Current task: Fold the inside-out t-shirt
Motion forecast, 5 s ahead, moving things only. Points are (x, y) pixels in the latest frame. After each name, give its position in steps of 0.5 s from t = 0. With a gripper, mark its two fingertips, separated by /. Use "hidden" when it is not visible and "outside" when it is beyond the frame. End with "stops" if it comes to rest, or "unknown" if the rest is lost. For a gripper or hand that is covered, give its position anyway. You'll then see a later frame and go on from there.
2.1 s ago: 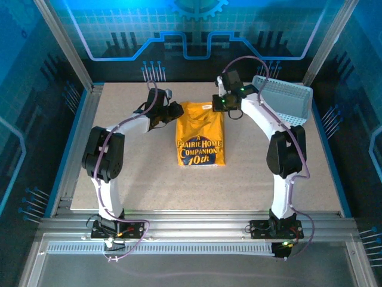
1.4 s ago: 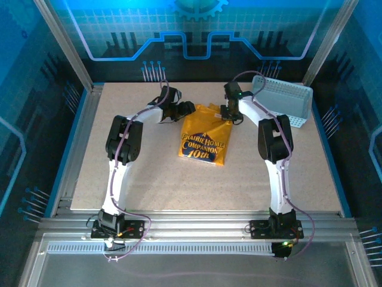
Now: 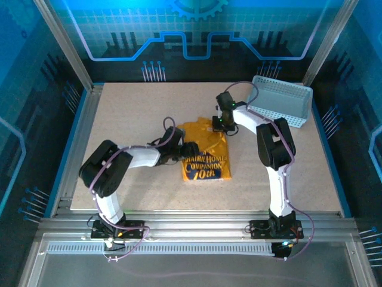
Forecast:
yellow printed t-shirt: (204, 150) (201, 164) (201, 163) (202, 161) (200, 152) (197, 126) (199, 146) (200, 133) (199, 110) (200, 133) (202, 150)
robot's left gripper: (188, 154)/(197, 150) (167, 153)/(182, 146) (178, 146)/(189, 141) (187, 141)/(188, 141) (186, 137)/(187, 136) (179, 101)/(180, 100) (186, 149)/(187, 149) (188, 125)/(189, 125) (186, 94)/(186, 95) (189, 135)/(189, 136) (194, 162)/(194, 163)
robot's right gripper: (216, 130)/(218, 130) (210, 139)/(211, 139) (209, 139)/(210, 139) (210, 139)/(211, 139) (211, 128)/(212, 128) (210, 96)/(211, 96) (216, 139)/(217, 139) (217, 120)/(218, 119) (210, 93)/(210, 92) (213, 130)/(213, 129) (218, 153)/(219, 152)

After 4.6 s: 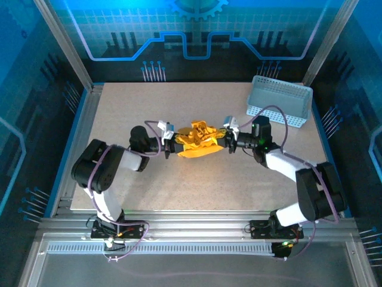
yellow printed t-shirt: (200, 140) (203, 153) (203, 156) (201, 153) stops
robot's left gripper: (190, 141)/(190, 143) (190, 160)/(191, 161) (187, 159)/(188, 159) (185, 146)/(186, 146) (175, 150)/(182, 146) (161, 148)/(174, 142) (174, 162)/(183, 160) (181, 161)/(181, 161) (171, 164)/(179, 163) (177, 150)/(185, 148) (175, 145)/(184, 142)
robot's right gripper: (213, 136)/(213, 135) (222, 153)/(222, 152) (221, 153)/(222, 152) (218, 141)/(219, 141) (216, 141)/(223, 140) (220, 142)/(231, 140) (214, 157)/(223, 155) (220, 156)/(221, 156) (220, 158)/(229, 157) (214, 145)/(222, 143) (213, 142)/(222, 140)

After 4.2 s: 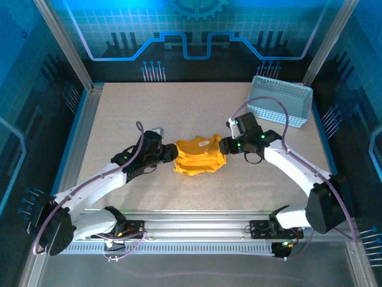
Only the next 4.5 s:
yellow printed t-shirt: (199, 155) (199, 155) (199, 154) (199, 155) (200, 156) (189, 146) (170, 129) (156, 122) (144, 117) (131, 113)
robot's left gripper: (166, 152)/(175, 150) (179, 150)/(186, 148) (171, 141)/(182, 138) (179, 160)/(189, 158) (174, 157)/(187, 156) (193, 156)/(211, 158) (166, 133)/(183, 135) (127, 117)/(145, 120) (111, 117)/(133, 116) (126, 139)/(145, 140)
robot's right gripper: (222, 147)/(231, 145) (211, 146)/(219, 144) (213, 136)/(224, 135) (212, 157)/(222, 154) (214, 157)/(227, 153) (236, 149)/(252, 148) (240, 152)/(257, 151) (245, 153)/(262, 153) (251, 145)/(270, 145) (248, 144)/(266, 141)

